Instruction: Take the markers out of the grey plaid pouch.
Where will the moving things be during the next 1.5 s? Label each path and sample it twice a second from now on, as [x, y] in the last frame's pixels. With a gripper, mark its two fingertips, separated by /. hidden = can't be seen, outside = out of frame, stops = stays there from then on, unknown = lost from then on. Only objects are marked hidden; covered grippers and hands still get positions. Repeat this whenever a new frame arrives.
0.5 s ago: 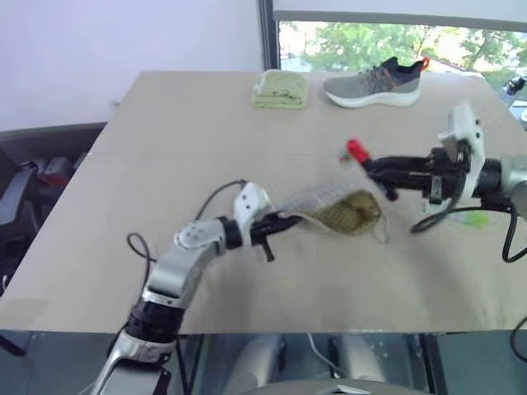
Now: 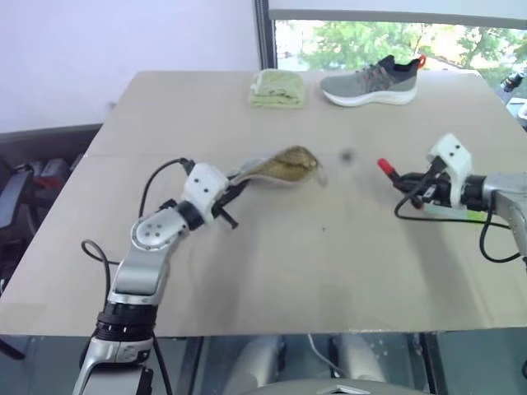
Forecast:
grey plaid pouch: [276, 168] [258, 161] [240, 170] [240, 170]
black marker with red cap: [400, 184] [379, 198] stops
left gripper: [245, 174]/[249, 180] [231, 171]/[235, 176] [206, 198]/[228, 220] [216, 238]/[243, 259]
right gripper: [397, 177]/[393, 184] [410, 164]/[386, 183] [417, 196]/[397, 215] [418, 224]/[404, 247]

